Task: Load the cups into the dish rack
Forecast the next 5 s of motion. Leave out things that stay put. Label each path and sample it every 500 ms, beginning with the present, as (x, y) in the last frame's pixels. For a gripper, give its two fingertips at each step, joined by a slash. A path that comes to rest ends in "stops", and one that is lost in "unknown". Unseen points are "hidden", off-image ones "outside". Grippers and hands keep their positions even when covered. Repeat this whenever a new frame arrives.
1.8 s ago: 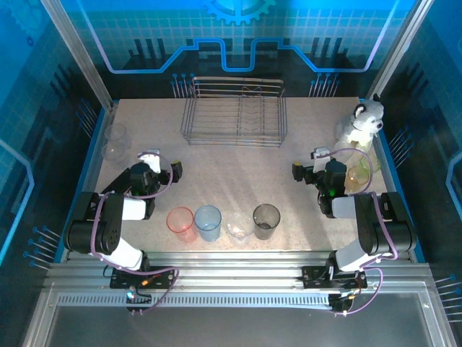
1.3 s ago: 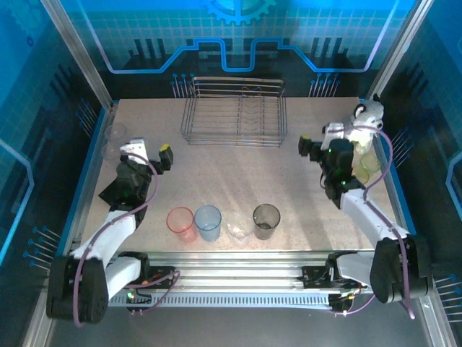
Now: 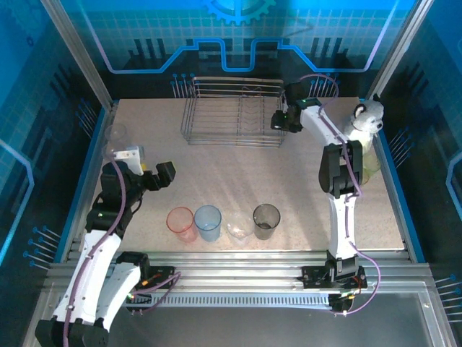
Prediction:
wire dish rack: (235, 113) (231, 114) (231, 134) (232, 155) (232, 160) stops
dark gray cup: (266, 221) (266, 221) (266, 221) (266, 221) (266, 221) (266, 221) (266, 221) (266, 221) (272, 212) (268, 176) (253, 145)
robot's left gripper: (145, 165)/(170, 163) (145, 169)/(170, 167) (144, 171)/(168, 166) (151, 172)/(173, 168) (155, 170)/(177, 168) (162, 168)/(183, 168) (168, 165)/(189, 166) (169, 166)/(190, 167) (169, 166)/(190, 167) (182, 152)/(198, 152) (200, 139)/(202, 145)
robot's right gripper: (275, 126)/(285, 128) (278, 130)/(279, 130) (283, 152)/(284, 152) (284, 173)/(285, 173) (283, 181)/(296, 182) (279, 194)/(296, 193) (273, 209)/(287, 207) (273, 214)/(281, 212) (284, 212)/(284, 212) (297, 174)/(298, 174) (261, 136)/(262, 136)

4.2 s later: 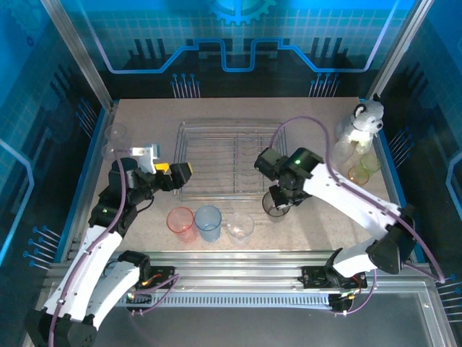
dark gray cup: (276, 205) (263, 156) (247, 144) (230, 141) (215, 136) (202, 127) (195, 126) (194, 134) (194, 140) stops
robot's left gripper: (169, 165)/(189, 164) (192, 148)/(202, 150) (203, 139)/(203, 145) (211, 140)/(208, 147) (214, 142)/(212, 146) (190, 132)/(203, 129) (180, 127)/(198, 125) (182, 136)/(200, 137) (186, 141)/(202, 143) (181, 140)/(197, 141) (180, 139)/(199, 140)
robot's right gripper: (289, 201)/(289, 201) (289, 154)/(290, 154) (253, 134)/(253, 134) (238, 138)/(238, 138) (236, 137)/(236, 137) (273, 136)/(284, 138) (298, 167)/(312, 167) (298, 178)/(312, 178) (299, 188)/(311, 188) stops

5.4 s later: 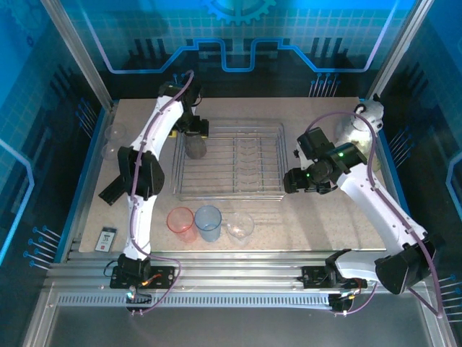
clear cup: (240, 228) (240, 228) (240, 228) (240, 228) (240, 228) (241, 225) (245, 215) (255, 190) (232, 169) (220, 163) (214, 159)
robot's left gripper: (176, 136)/(200, 137) (155, 133)/(184, 132) (156, 163)/(181, 166) (162, 179)/(183, 188) (164, 181)/(185, 191) (165, 182)/(185, 191) (166, 176)/(186, 186) (179, 156)/(190, 172) (194, 150)/(197, 165) (204, 157)/(203, 174) (206, 158)/(205, 168)
robot's right gripper: (289, 187)/(307, 186) (276, 195)/(296, 191) (259, 215)/(278, 209) (248, 228)/(264, 221) (247, 226)/(258, 221) (250, 222)/(254, 220) (258, 212)/(258, 212) (274, 183)/(274, 183) (258, 163)/(258, 163) (243, 156)/(243, 156) (238, 154)/(238, 154)

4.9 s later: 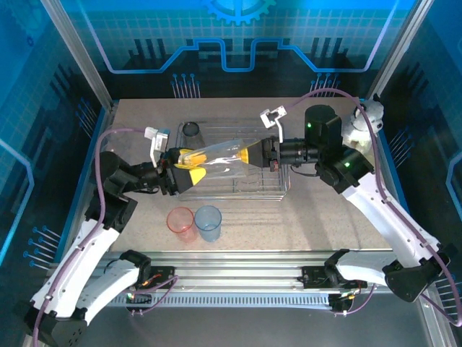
clear cup: (216, 161) (206, 151) (197, 141) (191, 152) stops
robot's left gripper: (206, 157)/(205, 170) (202, 156)/(206, 164) (178, 144)/(195, 142) (177, 150)/(195, 152) (181, 152)/(198, 156) (179, 154)/(196, 158) (179, 152)/(196, 156) (177, 150)/(201, 155) (172, 147)/(198, 152) (153, 165)/(180, 164) (149, 176)/(175, 174)
robot's right gripper: (239, 155)/(239, 155) (240, 150)/(245, 149) (307, 155)/(321, 157) (315, 161)/(330, 164) (315, 162)/(329, 166) (318, 164)/(334, 168) (307, 166)/(321, 170) (289, 174)/(302, 177) (245, 194)/(261, 191) (211, 207)/(226, 198) (212, 221)/(224, 211)

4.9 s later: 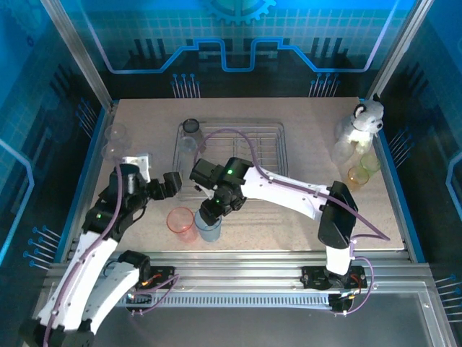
blue cup: (209, 223) (209, 226) (219, 217) (240, 184) (245, 159) (233, 158) (221, 156) (210, 155) (197, 158) (189, 171) (189, 177)
robot's left gripper: (150, 177)/(176, 175) (149, 174)/(174, 174) (154, 173)/(178, 171) (178, 154)/(193, 159) (209, 153)/(217, 161) (222, 159)/(227, 168) (221, 160)/(225, 165) (202, 161)/(214, 164) (178, 163)/(197, 164) (173, 176)/(193, 177) (179, 176)/(198, 179)
robot's right gripper: (211, 220)/(225, 209) (218, 218)/(220, 216) (226, 213)/(227, 213) (266, 177)/(267, 176) (265, 155)/(266, 154) (251, 156)/(251, 156) (245, 154)/(245, 154) (258, 156)/(263, 159) (287, 164)/(295, 167) (290, 168)/(299, 170) (293, 169)/(303, 171)

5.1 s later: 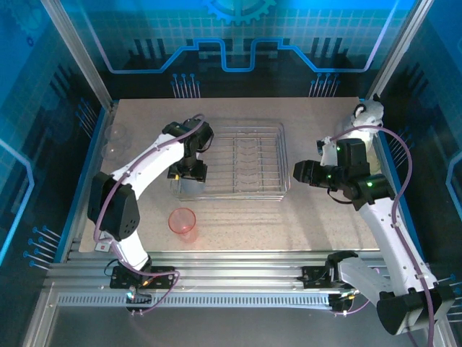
red cup: (183, 225) (183, 225) (183, 225) (183, 225) (183, 225) (183, 225) (183, 225) (183, 225) (195, 219) (209, 205) (226, 177)
robot's left gripper: (179, 178)/(197, 181) (177, 178)/(195, 181) (176, 177)/(199, 180) (174, 176)/(200, 179) (161, 173)/(190, 173) (141, 176)/(169, 170) (135, 181)/(163, 175) (123, 189)/(150, 179) (124, 189)/(151, 178) (141, 176)/(166, 170) (189, 153)/(205, 159)
robot's right gripper: (294, 170)/(304, 172) (296, 171)/(305, 173) (298, 170)/(308, 173) (297, 169)/(306, 173) (267, 173)/(277, 173) (218, 197)/(231, 193) (188, 211)/(201, 204) (190, 222)/(199, 215) (199, 217)/(199, 217) (224, 194)/(224, 194) (258, 162)/(258, 162)

